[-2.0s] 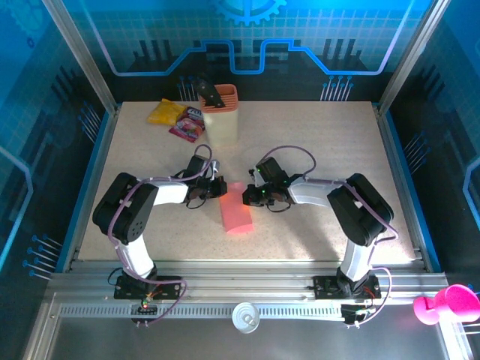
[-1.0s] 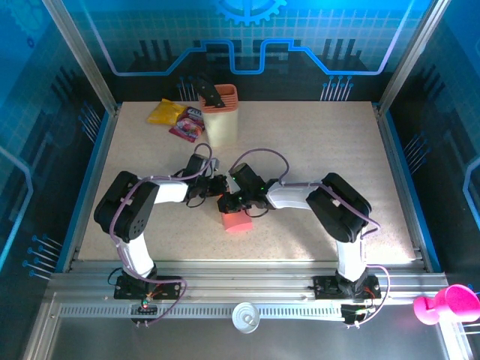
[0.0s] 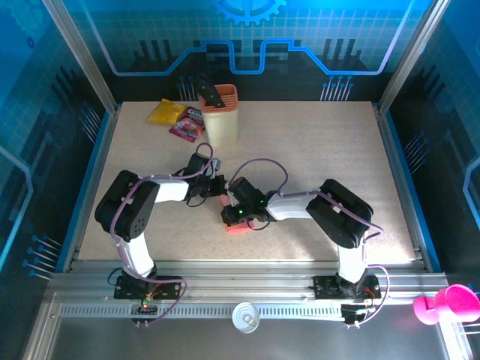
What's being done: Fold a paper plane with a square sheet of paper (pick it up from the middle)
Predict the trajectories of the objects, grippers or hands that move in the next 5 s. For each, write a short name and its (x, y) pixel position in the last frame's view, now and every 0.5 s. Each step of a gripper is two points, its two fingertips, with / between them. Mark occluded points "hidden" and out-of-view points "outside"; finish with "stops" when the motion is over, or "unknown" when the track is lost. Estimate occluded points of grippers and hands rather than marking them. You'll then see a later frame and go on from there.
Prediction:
robot's left gripper: (226, 188)/(226, 188) (227, 187)/(227, 187) (227, 187)/(227, 187) (227, 187)/(227, 187) (227, 184)/(227, 184) (231, 202)/(231, 202) (234, 205)/(234, 205) (229, 196)/(230, 196) (228, 189)/(228, 189) (225, 180)/(225, 180) (213, 163)/(214, 163)
robot's right gripper: (224, 219)/(224, 219) (226, 234)/(226, 234) (243, 240)/(243, 240) (227, 222)/(227, 222) (231, 227)/(231, 227) stops

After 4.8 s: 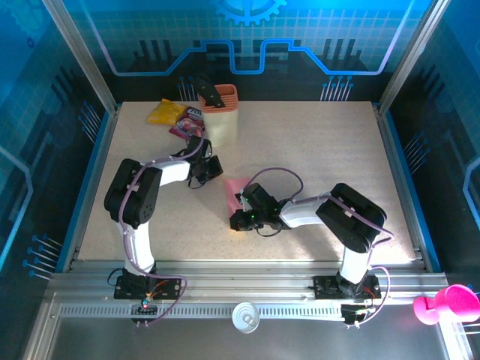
pink folded paper: (242, 204) (241, 205) (241, 205) (242, 205) (243, 204) (244, 204) (247, 205) (250, 207) (254, 209) stops
robot's left gripper: (219, 172)/(219, 172) (220, 162)/(221, 161) (227, 179)/(229, 178) (230, 183)/(230, 183) (229, 185)/(229, 185) (229, 185)/(229, 185) (230, 185)/(230, 185) (232, 184)/(232, 184) (242, 188)/(243, 188) (241, 183)/(245, 182) (248, 198)/(253, 198)
robot's right gripper: (232, 226)/(232, 226) (232, 225)/(232, 225) (233, 198)/(234, 198) (229, 202)/(229, 202) (226, 203)/(226, 203) (228, 206)/(229, 206) (230, 216)/(230, 216) (241, 241)/(241, 241) (274, 214)/(278, 214) (272, 218)/(284, 220) (270, 221)/(282, 224)

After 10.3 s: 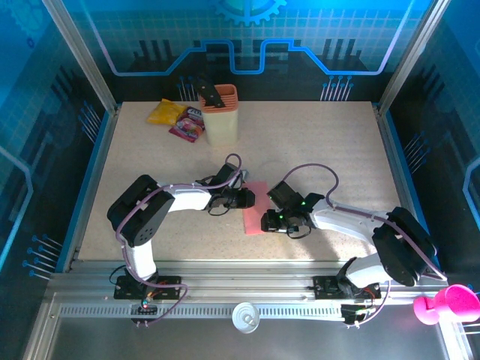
robot's right gripper: (265, 227)/(275, 228) (268, 229)/(279, 230) (271, 230)/(277, 231) (265, 226)/(272, 227) (263, 225)/(273, 226) (265, 225)/(277, 227) (273, 217)/(286, 220) (272, 223)/(279, 224) (265, 224)/(270, 225) (263, 219)/(274, 221) (266, 224)/(276, 227)

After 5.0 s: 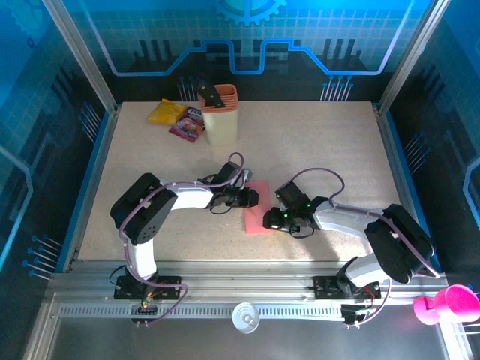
robot's left gripper: (251, 201)/(257, 201) (251, 201)/(257, 201) (252, 201)/(257, 201) (252, 201)/(258, 201) (252, 201)/(258, 201) (253, 201)/(258, 201) (255, 202)/(261, 202) (252, 217)/(258, 217) stops

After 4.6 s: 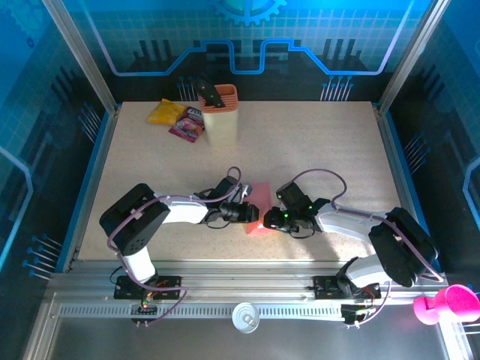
robot's left gripper: (252, 217)/(258, 217) (252, 217)/(258, 217) (252, 217)/(258, 217) (252, 217)/(258, 217) (252, 217)/(257, 217) (248, 216)/(256, 217) (248, 213)/(260, 217) (254, 220)/(268, 233) (254, 219)/(269, 233) (259, 215)/(272, 228) (264, 218)/(266, 220)
robot's right gripper: (266, 223)/(273, 225) (261, 218)/(270, 221) (261, 216)/(269, 221) (260, 215)/(267, 219) (260, 208)/(266, 212) (261, 204)/(263, 205) stops

